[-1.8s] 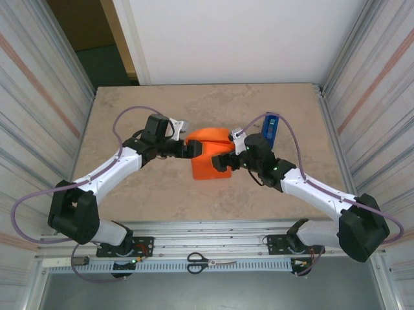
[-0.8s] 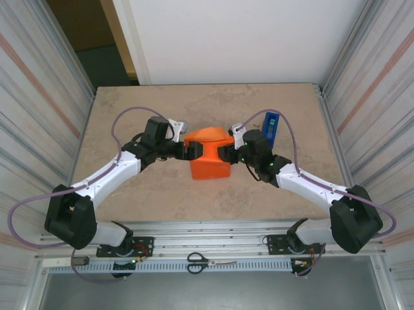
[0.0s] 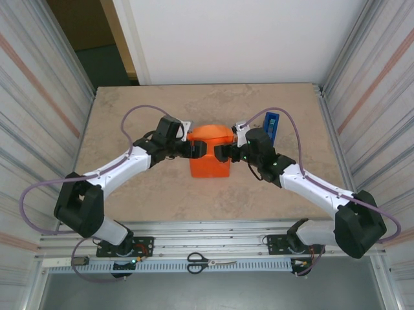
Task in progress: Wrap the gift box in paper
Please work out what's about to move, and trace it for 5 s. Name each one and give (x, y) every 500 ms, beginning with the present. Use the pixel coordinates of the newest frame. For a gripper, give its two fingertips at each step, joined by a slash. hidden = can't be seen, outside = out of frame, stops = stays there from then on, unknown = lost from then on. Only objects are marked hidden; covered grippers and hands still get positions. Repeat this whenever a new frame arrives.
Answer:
robot's right gripper: (216, 146)/(234, 139) (217, 147)/(236, 143) (221, 144)/(231, 142) (221, 144)/(230, 143) (221, 145)/(230, 143) (223, 144)/(232, 142) (226, 143)/(233, 141) (229, 142)/(230, 141) (228, 140)/(231, 139) (227, 137)/(231, 136) (228, 135)/(232, 134)

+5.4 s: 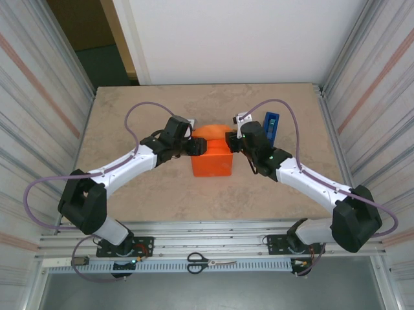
robot's left gripper: (194, 145)/(204, 146) (194, 145)/(204, 146) (194, 145)/(204, 146) (194, 145)/(204, 146) (194, 145)/(204, 146) (194, 145)/(204, 146) (194, 145)/(204, 146) (194, 145)/(204, 146) (186, 142)/(196, 144) (190, 145)/(196, 147) (194, 144)/(194, 144)
robot's right gripper: (229, 132)/(234, 131) (228, 143)/(240, 140) (232, 144)/(235, 143) (232, 143)/(232, 143) (232, 139)/(232, 139) (231, 134)/(233, 134) (224, 135)/(241, 132) (223, 145)/(237, 143) stops

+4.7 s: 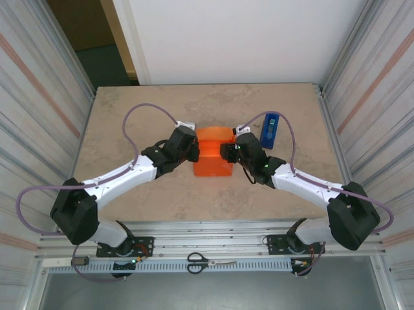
robot's left gripper: (192, 145)/(195, 145) (193, 144)/(195, 144) (193, 142)/(193, 142) (193, 136)/(193, 136) (187, 134)/(203, 137) (189, 143)/(205, 146) (191, 144)/(205, 146) stops
robot's right gripper: (224, 145)/(234, 144) (224, 145)/(234, 144) (225, 145)/(234, 144) (225, 145)/(234, 144) (225, 145)/(234, 144) (223, 145)/(234, 144) (223, 137)/(240, 137) (237, 133)/(258, 136) (256, 132)/(259, 134) (235, 140)/(237, 141) (229, 140)/(235, 142)

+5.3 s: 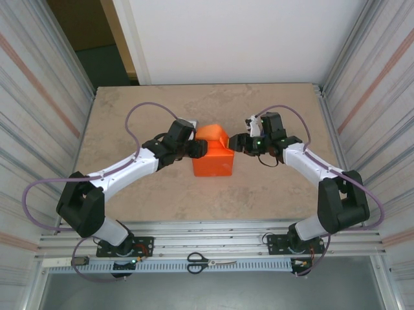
orange paper-wrapped gift box: (213, 152) (210, 153) (207, 155) stops
robot's left gripper: (193, 145)/(204, 146) (191, 145)/(204, 146) (185, 135)/(193, 136) (215, 144)/(216, 144) (214, 146)/(216, 146) (212, 148)/(213, 148) stops
robot's right gripper: (227, 145)/(234, 147) (225, 148)/(232, 150) (220, 152)/(228, 154) (219, 153)/(226, 155) (219, 153)/(225, 155) (219, 150)/(226, 151) (220, 140)/(223, 135) (218, 144)/(219, 138) (216, 143)/(216, 142) (211, 139)/(211, 139) (216, 134)/(220, 126)

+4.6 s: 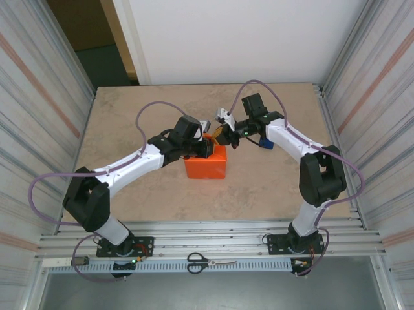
robot's left gripper: (211, 148)/(212, 148) (211, 148)/(212, 148) (210, 148)/(212, 148) (168, 125)/(174, 124) (172, 147)/(178, 144) (183, 148)/(190, 146) (187, 149)/(193, 148) stops
robot's right gripper: (211, 139)/(211, 138) (220, 137)/(225, 128) (218, 148)/(225, 141) (218, 148)/(225, 141) (218, 148)/(225, 141) (218, 147)/(225, 141) (216, 148)/(224, 141) (201, 134)/(209, 124) (192, 133)/(196, 124) (195, 142)/(196, 137) (196, 138)/(196, 137)

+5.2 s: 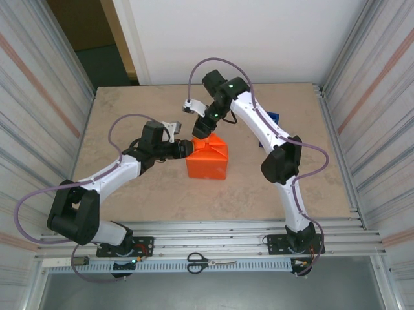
robot's right gripper: (194, 136)/(196, 129) (225, 123)/(234, 119) (207, 129)/(214, 126) (205, 139)/(209, 135) (199, 132)/(203, 128) (201, 140)/(203, 136) (202, 141)/(204, 137) (202, 142)/(204, 136) (204, 149)/(206, 143) stops

